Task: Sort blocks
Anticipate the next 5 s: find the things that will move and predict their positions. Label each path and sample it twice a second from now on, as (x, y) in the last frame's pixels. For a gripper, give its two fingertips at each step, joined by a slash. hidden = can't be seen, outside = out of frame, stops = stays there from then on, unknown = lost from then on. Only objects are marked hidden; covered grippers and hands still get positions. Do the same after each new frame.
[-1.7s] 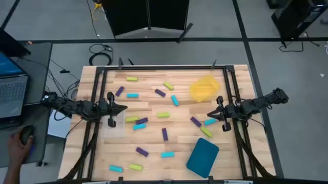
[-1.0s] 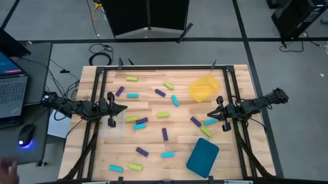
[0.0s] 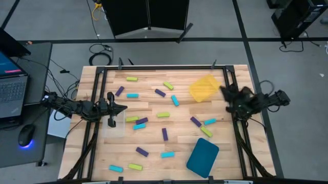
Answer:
cyan block: (211, 121) (211, 121) (211, 121) (211, 121) (211, 121) (210, 120) (209, 120) (207, 125) (206, 148) (204, 154) (202, 151)
robot's left gripper: (127, 107)/(127, 108) (120, 100)/(120, 100) (122, 98)/(122, 99) (123, 98)/(123, 99) (123, 98)/(124, 99) (124, 99)/(124, 99) (124, 99)/(124, 99) (124, 98)/(124, 98) (124, 96)/(124, 97) (129, 105)/(129, 107) (144, 127)/(142, 133)
robot's right gripper: (216, 89)/(216, 88) (205, 100)/(205, 99) (204, 109)/(205, 107) (209, 123)/(210, 117) (210, 125)/(211, 117) (209, 126)/(210, 119) (208, 124)/(209, 121) (204, 126)/(205, 123) (207, 152)/(206, 148) (205, 155)/(202, 146) (195, 137)/(192, 125)

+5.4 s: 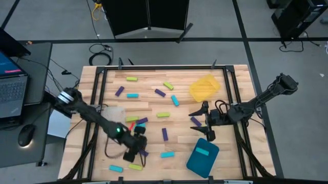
purple block: (142, 152) hidden hidden (144, 131) hidden hidden (114, 125) stops
lime green block: (163, 114) (163, 114) (163, 114) (163, 114) (163, 114) (163, 114) (163, 114) (163, 114) (163, 114) (174, 103) (192, 85)
robot's left gripper: (144, 145)/(142, 151) (144, 148)/(141, 156) (143, 149)/(142, 152) (147, 134)/(147, 138) (120, 120)/(122, 123) (112, 122)/(115, 125) (110, 120)/(117, 127) (118, 120)/(123, 128) (127, 115)/(132, 123) (132, 102)/(137, 109) (133, 88)/(138, 94)
robot's right gripper: (190, 128)/(189, 116) (190, 127)/(188, 115) (190, 127)/(188, 116) (188, 124)/(188, 112) (187, 118)/(188, 108) (173, 118)/(174, 108) (165, 118)/(165, 108) (165, 118)/(165, 109) (165, 117)/(166, 113) (164, 107)/(164, 103) (191, 86)/(194, 83)

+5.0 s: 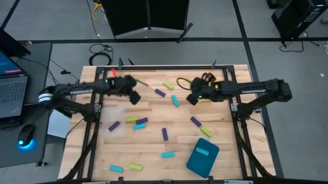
lime green block: (194, 83) hidden (201, 89) (201, 90) hidden hidden hidden hidden hidden hidden hidden
purple block: (119, 91) (119, 91) (119, 91) hidden hidden hidden (119, 99) (118, 115) (119, 123) stops
robot's left gripper: (132, 87)/(137, 92) (117, 75)/(124, 80) (114, 82)/(120, 85) (116, 90)/(122, 94) (118, 92)/(121, 94) (119, 88)/(121, 90) (115, 102)/(116, 104) (111, 120)/(112, 122) (114, 121)/(117, 130) (121, 124)/(123, 133) (126, 122)/(127, 131)
robot's right gripper: (193, 86)/(195, 83) (204, 88)/(207, 86) (195, 87)/(205, 80) (193, 88)/(201, 82) (192, 90)/(199, 83) (189, 91)/(196, 85) (177, 96)/(183, 89) (171, 100)/(176, 94) (172, 104)/(177, 98) (174, 103)/(180, 97) (175, 103)/(178, 100)

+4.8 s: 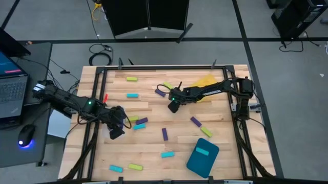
cyan block: hidden hidden (186, 114) (194, 137) (199, 158) (199, 165) stops
cyan block: (132, 96) (132, 96) (132, 96) (132, 96) (132, 96) (132, 96) (132, 96) (132, 96) (132, 96) (138, 93) (169, 102)
robot's left gripper: (123, 124)/(125, 133) (130, 117)/(132, 126) (135, 104)/(139, 112) (133, 96)/(138, 102) (131, 93)/(135, 100) (133, 93)/(135, 101) (133, 92)/(135, 99) (131, 89)/(134, 97) (133, 93)/(135, 100) (136, 93)/(137, 95) (171, 102)/(171, 105)
robot's right gripper: (174, 104)/(179, 99) (175, 99)/(177, 97) (183, 113)/(184, 110) (203, 148)/(203, 144) (203, 157)/(204, 145) (198, 141)/(199, 128) (199, 140)/(199, 127) (197, 131)/(198, 118) (196, 129)/(197, 116) (195, 129)/(195, 117) (202, 114)/(202, 100)

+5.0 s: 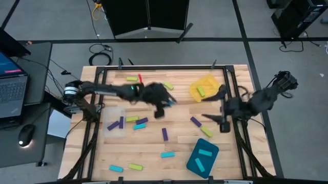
cyan block: (169, 102) (197, 140) (198, 150) stops
robot's left gripper: (171, 102)/(171, 105) (200, 137)/(200, 141) (202, 151)/(201, 155) (198, 130)/(196, 140) (157, 92)/(159, 99) (141, 75)/(145, 80) (135, 69)/(138, 74) (128, 69)/(132, 74) (128, 69)/(131, 74) (131, 79)/(134, 83) (138, 91)/(141, 96)
robot's right gripper: (202, 114)/(202, 100) (206, 102)/(207, 88) (204, 106)/(204, 91) (203, 106)/(204, 92) (180, 91)/(185, 83) (172, 84)/(177, 77) (165, 88)/(171, 81) (167, 90)/(172, 84) (168, 88)/(169, 86) (172, 77)/(174, 75) (199, 81)/(202, 79)

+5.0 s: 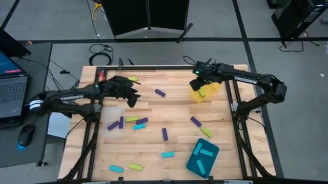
purple block: (160, 93) (160, 93) (160, 93) (160, 93) (160, 92) (160, 91) hidden hidden hidden (115, 118) (115, 118)
robot's left gripper: (138, 91)/(141, 96) (146, 90)/(149, 94) (159, 87)/(160, 94) (161, 89)/(160, 97) (159, 90)/(158, 95) (159, 91)/(159, 94) (158, 87)/(158, 91) (123, 108)/(124, 112) (113, 120)/(114, 123) (121, 114)/(125, 123) (134, 109)/(137, 118)
robot's right gripper: (199, 81)/(202, 79) (199, 83)/(207, 79) (193, 80)/(201, 74) (186, 94)/(192, 86) (183, 103)/(186, 94) (183, 106)/(187, 97) (184, 110)/(186, 100) (184, 112)/(186, 102) (174, 114)/(177, 106) (166, 123)/(169, 115) (162, 132)/(168, 125)

